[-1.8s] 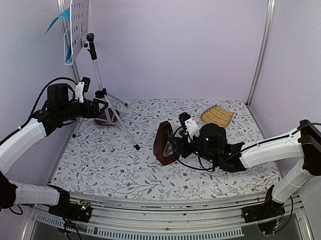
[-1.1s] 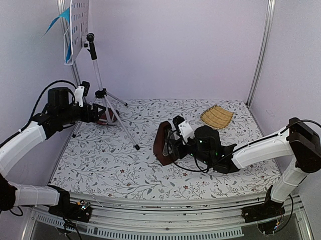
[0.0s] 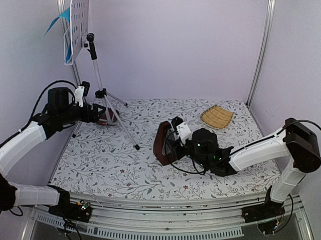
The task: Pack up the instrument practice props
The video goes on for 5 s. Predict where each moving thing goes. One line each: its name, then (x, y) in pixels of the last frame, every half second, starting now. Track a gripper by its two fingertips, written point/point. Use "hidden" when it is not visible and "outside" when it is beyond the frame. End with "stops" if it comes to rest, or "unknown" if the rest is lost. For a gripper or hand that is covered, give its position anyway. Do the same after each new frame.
robot's left gripper: (92, 107)/(105, 109) (92, 107)/(105, 109) (92, 107)/(105, 109) (92, 107)/(105, 109) (92, 107)/(105, 109) (92, 107)/(105, 109) (92, 107)/(105, 109) (92, 107)/(105, 109) (92, 107)/(105, 109) (91, 107)/(105, 109) (114, 109)/(128, 113)
robot's right gripper: (165, 139)/(175, 132) (166, 139)/(176, 133) (165, 139)/(176, 134) (165, 140)/(175, 134) (161, 140)/(172, 133) (161, 140)/(172, 134) (160, 140)/(171, 134) (160, 140)/(171, 134) (159, 143)/(171, 136) (162, 150)/(179, 137) (202, 121)/(219, 117)

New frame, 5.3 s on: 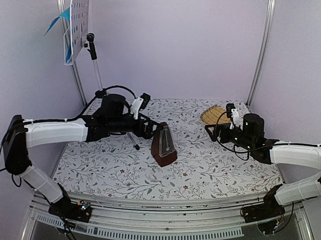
robot's left gripper: (150, 120)/(163, 127) (164, 123)/(173, 132) (165, 124)/(171, 130) (162, 127)/(176, 133) (146, 121)/(158, 126) (149, 135)/(154, 142) (151, 135)/(158, 142) (155, 140)/(161, 147) (156, 146)/(163, 154) (151, 136)/(160, 146) (164, 122)/(171, 134)
robot's right gripper: (206, 127)/(220, 125) (206, 128)/(219, 127) (205, 127)/(219, 126) (205, 122)/(218, 124) (206, 129)/(216, 133) (189, 152)/(194, 154) (175, 154)/(180, 156) (177, 153)/(180, 155) (176, 144)/(179, 146) (186, 137)/(193, 139) (189, 139)/(197, 138)

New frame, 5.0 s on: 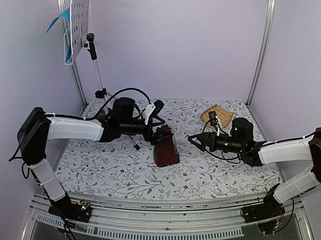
brown metronome: (167, 147) (167, 147) (167, 147) (167, 147) (167, 147) (166, 146) (166, 146) (167, 146) (165, 146) (160, 148) (160, 148)
robot's left gripper: (164, 122)/(172, 135) (165, 132)/(169, 140) (165, 132)/(170, 139) (165, 132)/(170, 139) (165, 132)/(170, 139) (165, 131)/(170, 138) (162, 130)/(171, 140) (142, 114)/(153, 122) (129, 117)/(141, 122) (120, 115)/(133, 119) (112, 117)/(126, 120)
robot's right gripper: (189, 139)/(197, 138) (181, 148)/(192, 142) (176, 164)/(191, 155) (170, 165)/(186, 155) (168, 165)/(183, 154) (172, 161)/(180, 156) (175, 161)/(190, 151) (189, 144)/(200, 141) (179, 154)/(188, 151) (177, 153)/(188, 145) (156, 123)/(162, 110)

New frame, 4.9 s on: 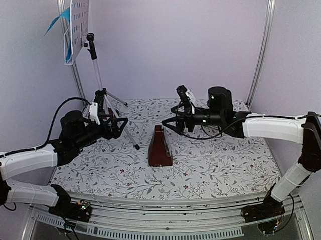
brown metronome: (160, 148) (161, 147) (165, 145) (188, 134) (207, 130) stops
white tripod music stand: (98, 75) (98, 75) (98, 75) (98, 75) (98, 75) (98, 75) (98, 75) (98, 75) (99, 74) (109, 75) (128, 76)
blue sheet music: (63, 31) (63, 31) (63, 31) (63, 31) (63, 31) (63, 31) (63, 31) (63, 31) (65, 28) (88, 26) (129, 26)
robot's left gripper: (113, 116)/(127, 119) (111, 118)/(125, 120) (110, 118)/(124, 121) (110, 119)/(124, 122) (109, 120)/(123, 121) (82, 106)/(94, 104) (89, 81)/(93, 82) (96, 74)/(99, 77) (103, 76)/(104, 77) (113, 78)/(114, 79) (132, 79)/(134, 80)
robot's right gripper: (163, 124)/(171, 111) (152, 137)/(156, 126) (155, 136)/(159, 129) (184, 117)/(195, 116) (204, 116)/(221, 119) (210, 97)/(229, 99) (210, 104)/(224, 100) (209, 106)/(221, 100) (208, 106)/(220, 101) (208, 109)/(220, 103) (211, 110)/(224, 104)

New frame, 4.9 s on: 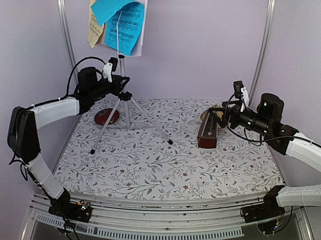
white tripod music stand: (124, 75) (141, 80) (143, 81) (143, 82) (143, 82) (143, 82) (137, 82) (140, 85) (148, 83) stops
blue sheet music: (120, 25) (154, 27) (157, 29) (158, 30) (158, 30) (158, 30) (152, 30) (163, 29) (174, 26) stops
yellow sheet music: (96, 21) (103, 23) (102, 24) (101, 25) (101, 25) (101, 25) (93, 27) (89, 29) (97, 28) stops
robot's left gripper: (126, 78)/(129, 79) (142, 84)/(146, 85) (136, 89)/(153, 93) (126, 107)/(138, 111) (138, 121)/(141, 122) (142, 120)/(143, 120) (138, 120)/(139, 120) (141, 125)/(142, 125) (153, 119)/(155, 119) (145, 108)/(157, 108) (122, 95)/(135, 96)
robot's right gripper: (210, 110)/(222, 104) (213, 109)/(227, 104) (214, 109)/(227, 104) (221, 103)/(237, 102) (229, 103)/(245, 107) (226, 105)/(240, 108) (225, 106)/(240, 108) (224, 105)/(239, 108) (226, 107)/(240, 109) (229, 104)/(242, 106) (225, 66)/(231, 67)

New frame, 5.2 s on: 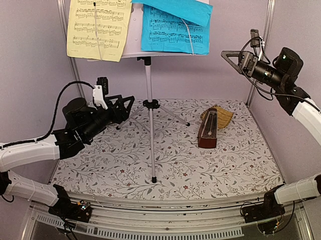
blue sheet music: (175, 25) (175, 25) (175, 25) (175, 25) (175, 25) (176, 25) (177, 24) (178, 23) (180, 23) (184, 25) (211, 37)
robot's left gripper: (122, 97)/(134, 98) (117, 101)/(127, 102) (116, 101)/(125, 101) (125, 98)/(132, 100) (163, 59)/(169, 62) (185, 34)/(189, 34) (184, 27)/(188, 26) (186, 23)/(189, 22) (187, 19)/(187, 19) stops
robot's right gripper: (222, 54)/(224, 56) (210, 43)/(212, 46) (204, 44)/(207, 47) (202, 40)/(205, 43) (198, 30)/(199, 32) (198, 30)/(198, 30) (197, 32)/(197, 32) (197, 32)/(197, 32) (197, 32)/(197, 32) (200, 35)/(200, 35) (236, 29)/(236, 29)

